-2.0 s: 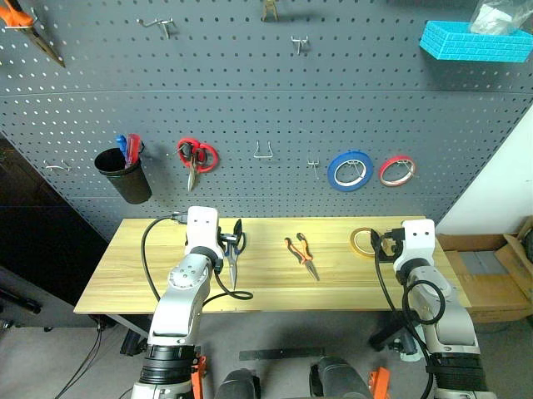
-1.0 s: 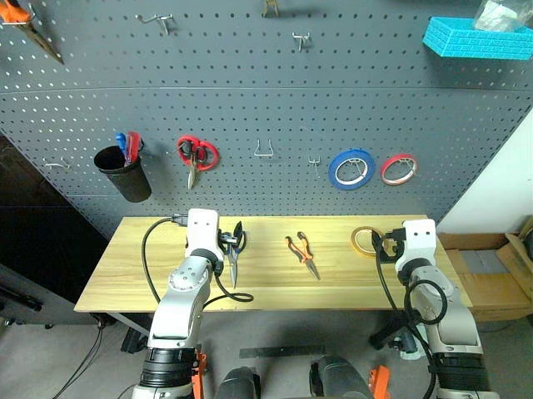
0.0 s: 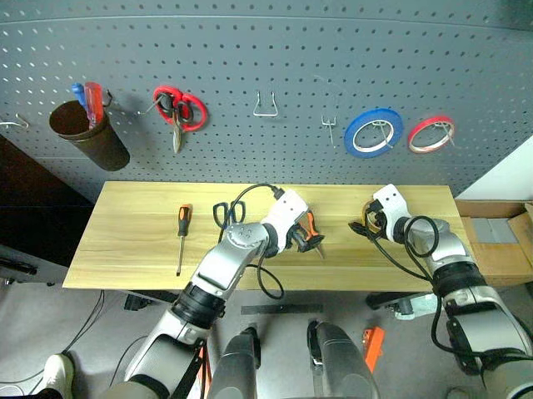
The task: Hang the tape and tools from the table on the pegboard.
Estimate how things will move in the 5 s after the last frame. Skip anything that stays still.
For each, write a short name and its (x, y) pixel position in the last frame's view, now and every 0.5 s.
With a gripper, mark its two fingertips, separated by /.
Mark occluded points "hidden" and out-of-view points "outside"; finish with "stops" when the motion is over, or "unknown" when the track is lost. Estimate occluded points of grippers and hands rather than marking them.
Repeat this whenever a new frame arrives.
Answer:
yellow tape roll: (379, 216) (380, 213) (381, 210) (376, 210) (356, 179) (342, 175) (328, 170) (324, 167) (328, 154) (332, 143) (328, 138)
orange and black pliers: (309, 232) (311, 230) (313, 229) (315, 228) (313, 238) (311, 240) (309, 243) (308, 244) (308, 235) (308, 228) (306, 225)
blue-handled scissors: (228, 227) (230, 224) (231, 221) (235, 221) (242, 234) (241, 237) (240, 240) (239, 241) (234, 232) (232, 224) (228, 221)
orange and black screwdriver: (182, 235) (183, 232) (184, 229) (188, 228) (197, 238) hidden hidden (194, 246) (190, 239) (186, 232) (182, 229)
left gripper: (297, 221)/(324, 236) (299, 220)/(326, 235) (302, 219)/(328, 234) (292, 205)/(321, 220) (263, 176)/(297, 192) (267, 168)/(300, 184) (270, 160)/(304, 175) (273, 174)/(305, 189) (255, 230)/(288, 241) (249, 240)/(282, 249) (248, 237)/(282, 247)
right gripper: (349, 224)/(376, 207) (357, 223)/(377, 209) (365, 223)/(378, 211) (363, 228)/(370, 222) (331, 203)/(340, 195) (321, 199)/(332, 189) (311, 196)/(325, 183) (316, 217)/(340, 198) (299, 227)/(323, 206) (299, 234)/(317, 214) (297, 232)/(312, 218)

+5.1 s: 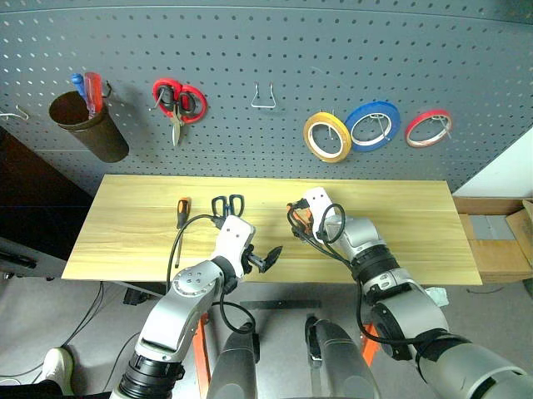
orange and black pliers: (306, 224) (307, 221) (301, 201) (279, 125) (283, 48) (269, 48) (275, 63) (272, 89) (262, 91) (253, 90) (253, 86)
blue-handled scissors: (227, 220) (227, 220) (227, 220) (230, 221) (233, 220) (236, 219) (238, 218) (236, 218) (231, 219) (225, 219) (225, 216)
left gripper: (248, 237)/(282, 246) (245, 233)/(280, 242) (234, 214)/(273, 223) (217, 183)/(260, 190) (228, 181)/(268, 188) (237, 184)/(277, 191) (237, 183)/(277, 191) (234, 185)/(274, 192) (217, 199)/(261, 203) (205, 221)/(247, 222) (207, 233)/(244, 233)
right gripper: (297, 231)/(311, 219) (305, 228)/(313, 221) (298, 209)/(308, 202) (273, 139)/(290, 130) (274, 68)/(293, 63) (261, 64)/(277, 62) (267, 79)/(283, 75) (266, 120)/(285, 108) (271, 173)/(296, 145) (272, 222)/(287, 184) (272, 251)/(276, 208)

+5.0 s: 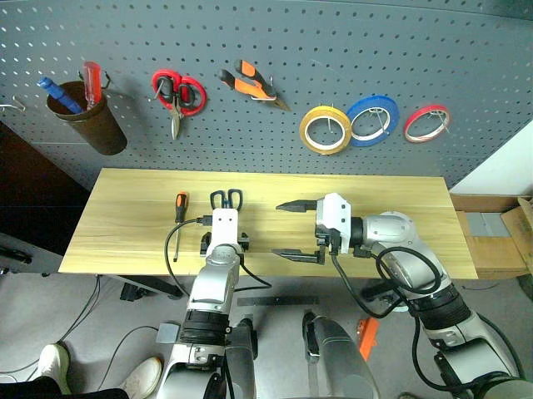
yellow tape roll: (325, 130) (322, 129) (324, 130) (329, 131) (329, 133) (325, 134) (326, 136) (325, 136) (324, 136) (325, 130) (320, 117)
orange and black pliers: (253, 86) (247, 86) (251, 86) (257, 86) (259, 88) (257, 91) (256, 92) (256, 92) (254, 93) (253, 85) (242, 69)
blue-handled scissors: (225, 216) (222, 217) (209, 195) (193, 169) (175, 129) (171, 122) (172, 121) (179, 120) (182, 116) (181, 107) (159, 98)
orange and black screwdriver: (179, 224) (176, 224) (178, 224) (182, 223) (184, 224) hidden hidden hidden hidden (179, 223) (170, 216)
left gripper: (207, 233)/(244, 233) (213, 231)/(233, 231) (202, 215)/(211, 216) (183, 196)/(190, 196) (167, 167)/(174, 168) (165, 159)/(172, 160) (162, 159)/(182, 158) (158, 169)/(203, 168) (152, 202)/(203, 200) (115, 226)/(163, 224) (137, 208)/(181, 206)
right gripper: (272, 251)/(276, 208) (271, 252)/(275, 209) (266, 225)/(280, 186) (260, 194)/(286, 158) (256, 177)/(286, 142) (256, 176)/(286, 140) (259, 174)/(288, 139) (259, 180)/(286, 144) (253, 208)/(278, 170) (226, 235)/(245, 194) (234, 232)/(254, 194)

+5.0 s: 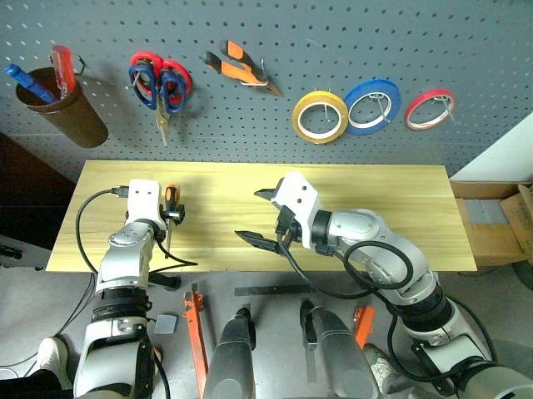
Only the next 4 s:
yellow tape roll: (320, 117) (323, 110) (318, 108) (319, 111) (323, 120) (322, 130) stops
orange and black pliers: (242, 69) (241, 60) (234, 59) (235, 61) (245, 72) (249, 84) stops
blue-handled scissors: (159, 98) (150, 90) (144, 91) (147, 91) (160, 98) (168, 107) stops
orange and black screwdriver: (170, 216) (168, 213) (166, 216) (164, 211) hidden hidden hidden (46, 56) (68, 108)
left gripper: (137, 208)/(181, 206) (140, 205)/(179, 204) (153, 204)/(174, 203) (160, 194)/(170, 194) outside outside (36, 14)/(51, 11) (37, 54)/(53, 51) (37, 98)/(74, 96)
right gripper: (234, 232)/(254, 194) (236, 239)/(255, 200) (237, 239)/(256, 200) (238, 224)/(259, 185) (224, 166)/(256, 135) (204, 104)/(247, 84) (203, 96)/(247, 77) (210, 101)/(254, 81) (211, 112)/(253, 91)

